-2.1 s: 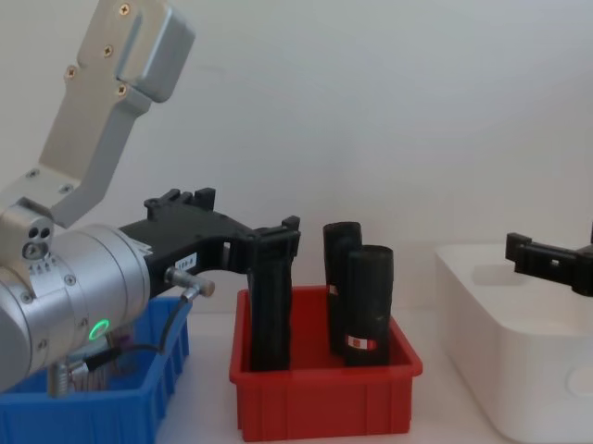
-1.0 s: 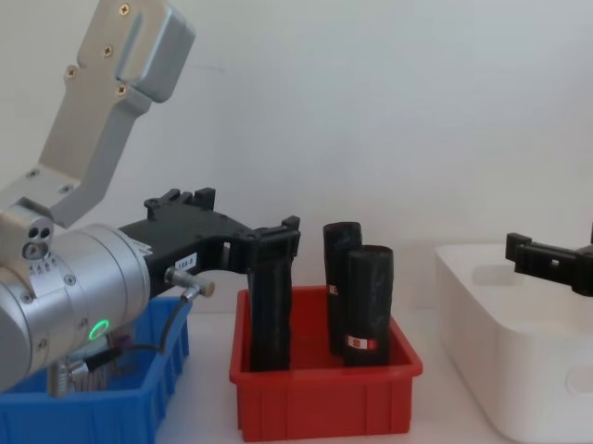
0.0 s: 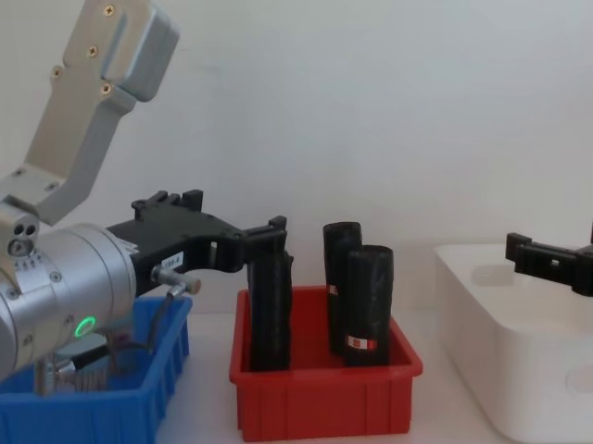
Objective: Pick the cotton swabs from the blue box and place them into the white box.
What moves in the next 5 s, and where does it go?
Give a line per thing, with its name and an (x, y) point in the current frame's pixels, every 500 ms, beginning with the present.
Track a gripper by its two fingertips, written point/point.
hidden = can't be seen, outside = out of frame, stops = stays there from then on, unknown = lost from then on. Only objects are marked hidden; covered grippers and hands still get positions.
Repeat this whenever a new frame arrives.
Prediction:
clear swab jar with teal lid: (82, 373) (82, 373) (82, 373) (82, 373) (82, 373) (83, 373) (90, 365) (102, 331) (132, 282) (182, 250) (228, 221)
left gripper: (280, 228)/(195, 202) (218, 252)/(137, 234) (160, 276)/(84, 267) (126, 307)/(52, 299) (118, 329)/(47, 321) (114, 345)/(50, 336) (115, 340)/(65, 333) (127, 300)/(78, 292) (157, 242)/(109, 235) (205, 203)/(159, 199) (250, 167)/(205, 166)

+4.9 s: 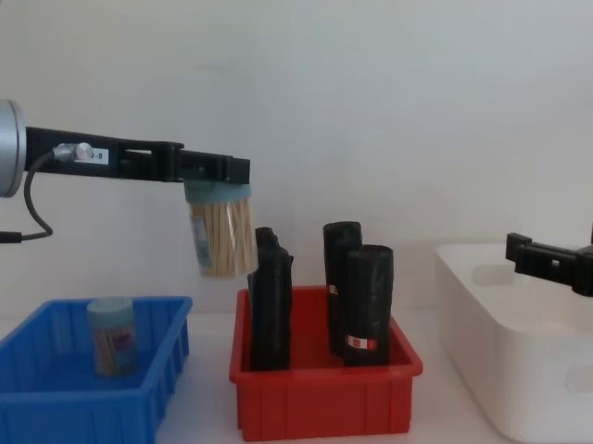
clear swab jar with teal lid: (221, 225) (249, 210) (259, 205) (263, 202) (264, 202) (262, 202) (258, 202) (255, 200) (269, 194) (325, 186) (414, 200)
left gripper: (244, 172)/(199, 170) (271, 152)/(224, 154) (280, 147)/(233, 149) (285, 143)/(237, 147) (286, 142)/(237, 146) (286, 142)/(237, 146) (286, 142)/(237, 146) (288, 142)/(235, 146) stops
right gripper: (512, 246)/(591, 232) (500, 246)/(582, 231) (445, 246)/(524, 224) (349, 245)/(426, 217) (253, 244)/(331, 214) (220, 243)/(292, 215) (217, 238)/(272, 216) (216, 232)/(265, 213) (231, 225)/(279, 207) (287, 218)/(333, 203) (376, 228)/(423, 216)

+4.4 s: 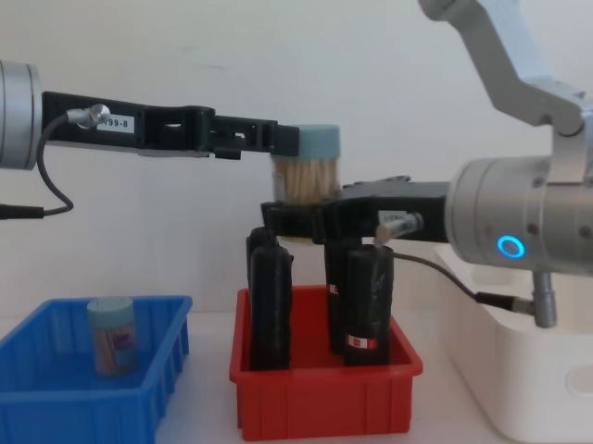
clear swab jar with teal lid: (307, 183) (396, 197) (485, 212) (556, 223) hidden hidden hidden hidden hidden hidden hidden
left gripper: (292, 141)/(232, 146) (292, 141)/(232, 146) (292, 141)/(232, 146) (292, 141)/(232, 146) (292, 141)/(232, 146) (292, 141)/(232, 146) (292, 141)/(232, 146) (293, 150)/(231, 152) (294, 182)/(226, 173) (293, 215)/(219, 195) (293, 227)/(212, 200)
right gripper: (269, 216)/(315, 200) (358, 226)/(405, 214) (448, 237)/(496, 228) (516, 250)/(566, 244) (497, 272)/(558, 268) (486, 264)/(554, 258) (497, 231)/(569, 225) (504, 213)/(579, 206) (508, 224)/(585, 215) (511, 238)/(591, 226) (512, 245)/(591, 231)

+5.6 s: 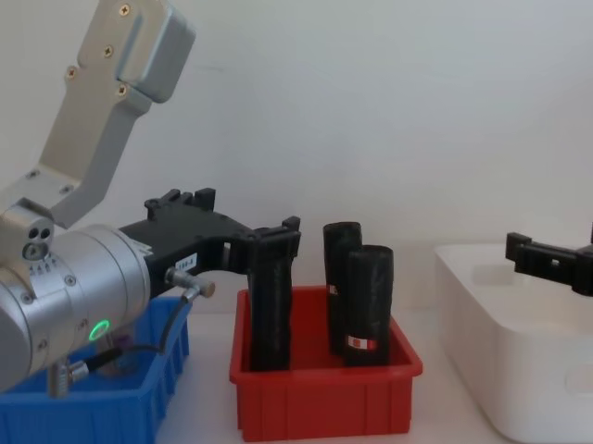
black bag roll with red label: (368, 316) (368, 316) (368, 316) (368, 316) (368, 316) (368, 316) (368, 312) (366, 291) (388, 216) (449, 163) (517, 205)
right gripper: (512, 246)/(591, 232) (501, 251)/(583, 236) (463, 261)/(541, 244) (408, 271)/(478, 253) (370, 279)/(432, 260) (349, 281)/(404, 266) (335, 278)/(380, 265) (335, 255)/(378, 242) (362, 174)/(409, 166) (423, 117)/(472, 111) (489, 122)/(540, 116)

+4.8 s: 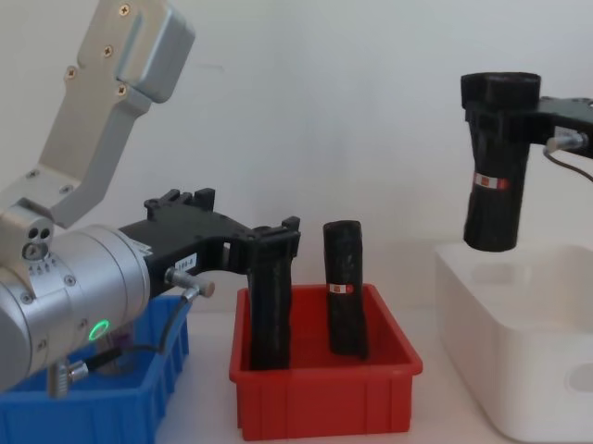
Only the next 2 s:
black bag roll with red label: (498, 160) (546, 273) (545, 331) stops
right gripper: (470, 113)/(521, 107) (517, 137)/(570, 130) (523, 151)/(591, 141) (526, 153)/(591, 144) (528, 154)/(591, 146)

